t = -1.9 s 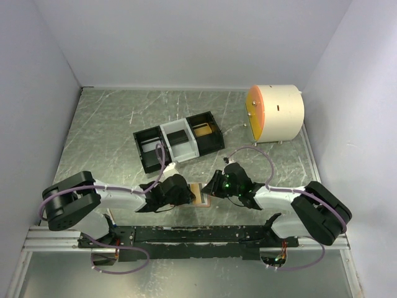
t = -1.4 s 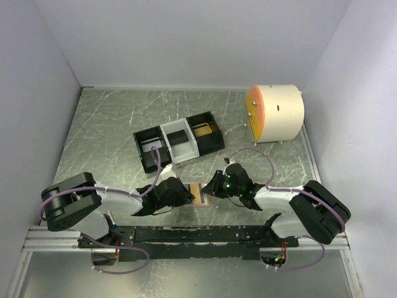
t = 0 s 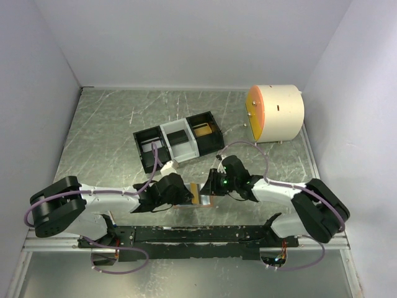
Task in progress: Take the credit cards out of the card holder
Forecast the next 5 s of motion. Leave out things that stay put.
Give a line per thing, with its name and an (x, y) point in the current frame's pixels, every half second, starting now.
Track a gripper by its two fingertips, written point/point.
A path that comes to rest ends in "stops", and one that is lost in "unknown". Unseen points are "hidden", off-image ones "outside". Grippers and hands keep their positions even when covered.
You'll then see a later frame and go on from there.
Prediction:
gold credit card: (194, 194) (194, 194) (191, 193) (187, 189) (186, 184) (188, 179) (196, 178) (197, 178) (198, 178) (198, 177) (199, 170)
robot's left gripper: (193, 195)/(193, 195) (194, 196)/(196, 196) (193, 195)/(193, 195) (187, 193)/(187, 193) (185, 187)/(185, 187) (187, 183)/(187, 183) (195, 182)/(195, 182) (195, 182)/(195, 182) (196, 182)/(196, 182) (196, 183)/(196, 183) (187, 186)/(196, 188)
robot's right gripper: (200, 192)/(204, 193) (200, 194)/(204, 195) (200, 193)/(204, 194) (197, 188)/(205, 190) (196, 178)/(204, 178) (198, 179)/(201, 178) (199, 179)/(198, 178) (199, 180)/(199, 180) (200, 180)/(200, 180) (200, 180)/(200, 180) (199, 170)/(199, 170)

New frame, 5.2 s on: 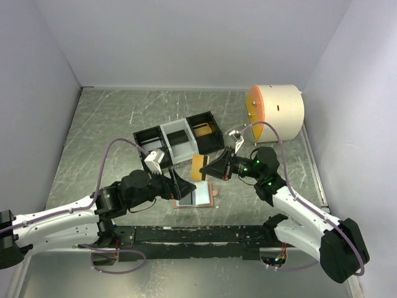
gold credit card: (200, 167) (203, 162) (213, 155) (218, 149) (213, 140) (208, 133) hidden hidden hidden (198, 138) (198, 139)
robot's left gripper: (182, 183)/(195, 185) (160, 182)/(180, 183) (138, 163)/(159, 161) (110, 154)/(131, 149) (109, 156)/(130, 151) (107, 154)/(128, 149) (112, 157)/(133, 152) stops
robot's right gripper: (200, 169)/(200, 169) (204, 164)/(204, 164) (213, 156)/(214, 156) (220, 154)/(221, 154) (218, 145)/(218, 145) (214, 137)/(215, 137) (207, 137)/(207, 136) (204, 144)/(205, 143) (198, 149)/(199, 148) (203, 139)/(203, 138) (202, 133)/(203, 132)

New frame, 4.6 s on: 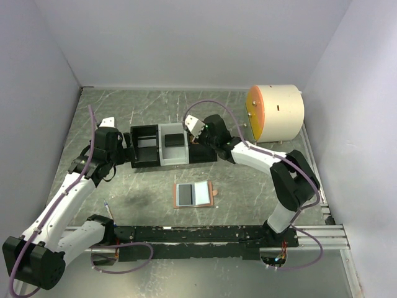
robot's right gripper: (202, 136)/(203, 136) (203, 133)/(203, 132) (202, 137)/(202, 136) (200, 137)/(201, 133) (200, 139)/(202, 132) (200, 142)/(203, 133) (198, 146)/(201, 137) (195, 136)/(206, 126) (206, 146)/(222, 141) (215, 146)/(231, 143) (204, 151)/(219, 149)

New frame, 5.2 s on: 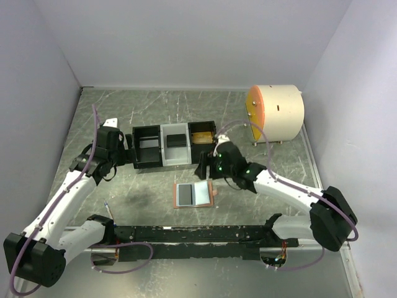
robot's left gripper: (114, 158)/(134, 155) (121, 156)/(139, 154) (151, 165)/(165, 166) (164, 177)/(177, 177) (166, 178)/(179, 177) (172, 188)/(183, 187) (177, 193)/(183, 193) (180, 192)/(184, 192) (180, 194)/(182, 194) stops
robot's right gripper: (196, 172)/(209, 170) (188, 185)/(199, 186) (187, 192)/(192, 193) (186, 183)/(199, 183) (188, 191)/(197, 193) (188, 191)/(195, 192) (189, 192)/(194, 194) (191, 192)/(194, 193) stops

